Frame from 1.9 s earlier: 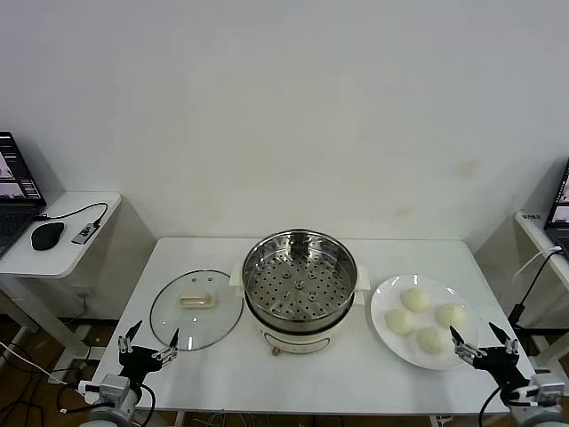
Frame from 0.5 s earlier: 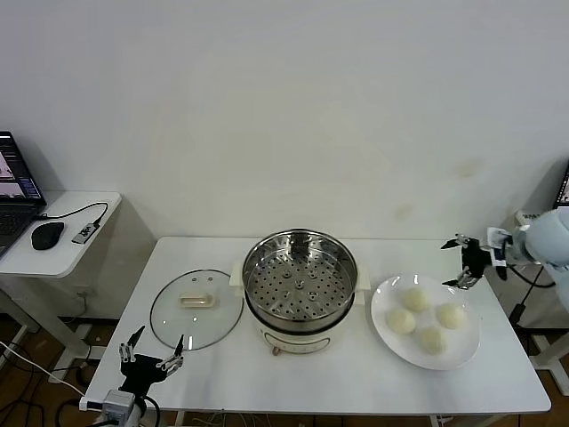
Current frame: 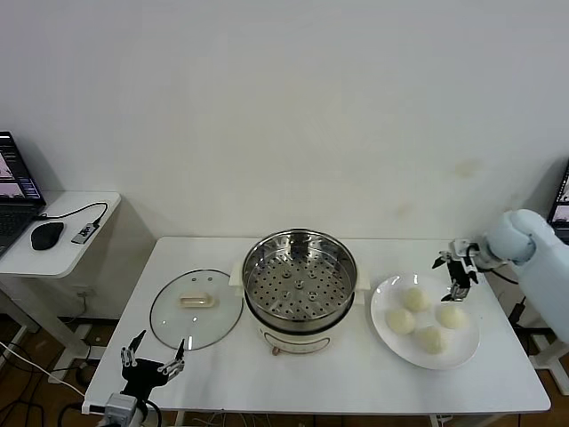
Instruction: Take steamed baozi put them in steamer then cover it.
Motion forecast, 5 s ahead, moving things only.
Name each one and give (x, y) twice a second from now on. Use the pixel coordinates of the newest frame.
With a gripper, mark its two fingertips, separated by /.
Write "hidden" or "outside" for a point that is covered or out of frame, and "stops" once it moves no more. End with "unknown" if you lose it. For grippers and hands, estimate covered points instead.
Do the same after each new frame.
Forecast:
white baozi: (415, 299) (415, 299) (415, 299) (415, 298) (415, 297) (414, 279) (386, 239) (339, 222) (309, 231) (304, 245) (300, 256)
robot's right gripper: (430, 275)/(438, 305) (420, 282)/(428, 312) (416, 282)/(423, 310) (417, 286)/(423, 312) (418, 285)/(422, 305) (416, 262)/(420, 283) (370, 212)/(377, 233) (309, 212)/(328, 228) (297, 235)/(321, 243) (293, 249)/(316, 254) (289, 253)/(311, 257)

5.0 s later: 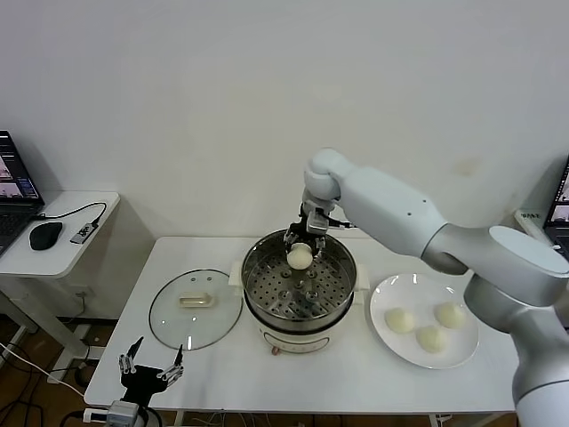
white baozi: (400, 321) (400, 321) (400, 321) (400, 321) (400, 321) (400, 321) (400, 321) (400, 321) (400, 321) (400, 318) (400, 304)
robot's right gripper: (289, 253)/(311, 257) (286, 253)/(311, 259) (283, 239)/(314, 252) (329, 207)/(350, 236) (395, 245)/(404, 278) (410, 283)/(417, 316) (410, 302)/(415, 334) (405, 304)/(409, 335) (401, 306)/(405, 336) (400, 309)/(404, 336) (405, 310)/(407, 330)

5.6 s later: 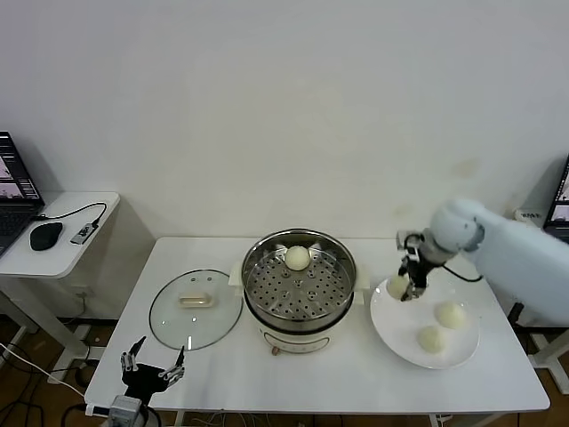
white baozi: (399, 287) (355, 274) (311, 260) (284, 269) (272, 278) (269, 281) stops
robot's left gripper: (146, 335)/(184, 345) (141, 329)/(181, 339) (139, 325)/(179, 334) (144, 325)/(184, 334) (145, 327)/(185, 336) (147, 329)/(186, 338) (149, 331)/(188, 340) (153, 335)/(191, 344) (155, 342)/(192, 351) (155, 344)/(193, 354) (157, 346)/(194, 355)
robot's right gripper: (396, 265)/(399, 287) (354, 240)/(357, 262) (304, 250)/(307, 271) (279, 265)/(282, 286) (271, 271)/(273, 292) (274, 260)/(277, 290) (326, 235)/(330, 266) (400, 254)/(406, 287) (425, 292)/(433, 325) (435, 312)/(444, 344) (431, 322)/(441, 354)

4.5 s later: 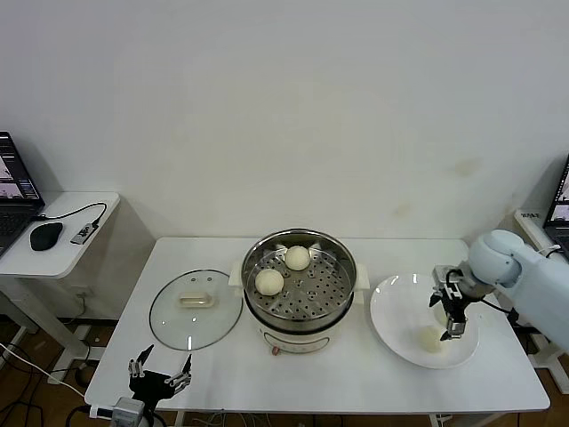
white baozi: (432, 339) (432, 339) (432, 339) (432, 339) (435, 335) (426, 301) (379, 260) (327, 259) (308, 274) (299, 294) (295, 302)
robot's left gripper: (155, 344)/(193, 354) (157, 346)/(194, 355) (158, 347)/(195, 356) (159, 348)/(196, 357) (161, 347)/(197, 355) (155, 339)/(191, 348) (143, 333)/(182, 340) stops
robot's right gripper: (435, 312)/(444, 344) (431, 322)/(441, 354) (432, 324)/(441, 356) (431, 326)/(438, 353) (436, 324)/(441, 345) (420, 283)/(426, 305) (363, 244)/(376, 265) (312, 255)/(334, 269) (296, 279)/(320, 283) (286, 299)/(310, 299) (283, 306)/(308, 305)

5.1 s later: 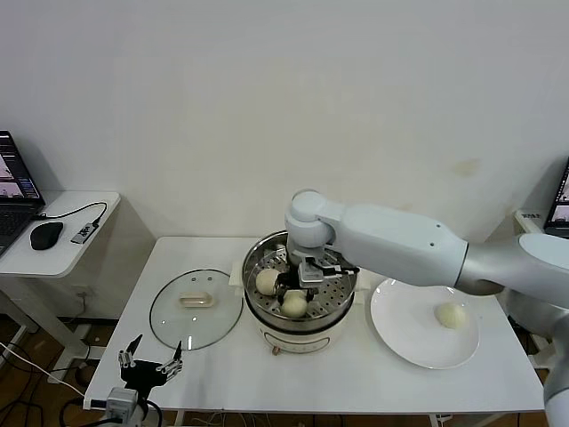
white baozi: (451, 315) (451, 315) (451, 315) (451, 315) (451, 315) (451, 315) (451, 315) (451, 315) (451, 315) (452, 311) (447, 293)
robot's left gripper: (144, 334)/(182, 340) (145, 333)/(184, 340) (150, 330)/(188, 338) (154, 333)/(192, 341) (156, 341)/(193, 349) (156, 344)/(193, 352) (157, 346)/(194, 355) (158, 347)/(194, 355) (159, 347)/(195, 356) (164, 344)/(199, 353) (166, 336)/(201, 345)
robot's right gripper: (283, 307)/(308, 306) (278, 284)/(313, 289) (333, 237)/(358, 262) (415, 244)/(425, 276) (436, 272)/(442, 303) (449, 294)/(458, 324) (452, 299)/(462, 329) (450, 301)/(459, 330) (451, 302)/(458, 330) (455, 304)/(459, 325) (449, 280)/(452, 302)

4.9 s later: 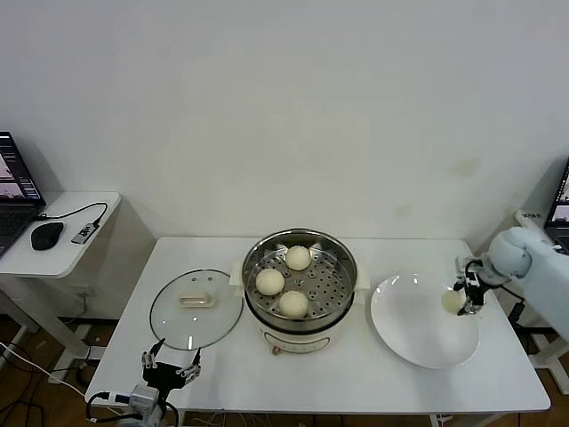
white baozi: (454, 301) (416, 261) (369, 242) (333, 254) (330, 263) (328, 273) (328, 278) stops
robot's left gripper: (166, 338)/(201, 347) (164, 329)/(199, 339) (160, 325)/(196, 333) (157, 323)/(193, 331) (156, 324)/(193, 332) (157, 325)/(193, 333) (157, 326)/(193, 334) (157, 326)/(193, 334) (156, 324)/(194, 331) (151, 316)/(190, 321) (148, 305)/(187, 311)
robot's right gripper: (455, 288)/(459, 310) (412, 249)/(415, 271) (367, 234)/(369, 256) (335, 247)/(337, 269) (329, 264)/(331, 285) (331, 268)/(333, 289) (333, 268)/(334, 292) (338, 249)/(339, 279) (354, 198)/(345, 230) (393, 182)/(368, 208) (474, 229)/(438, 234)

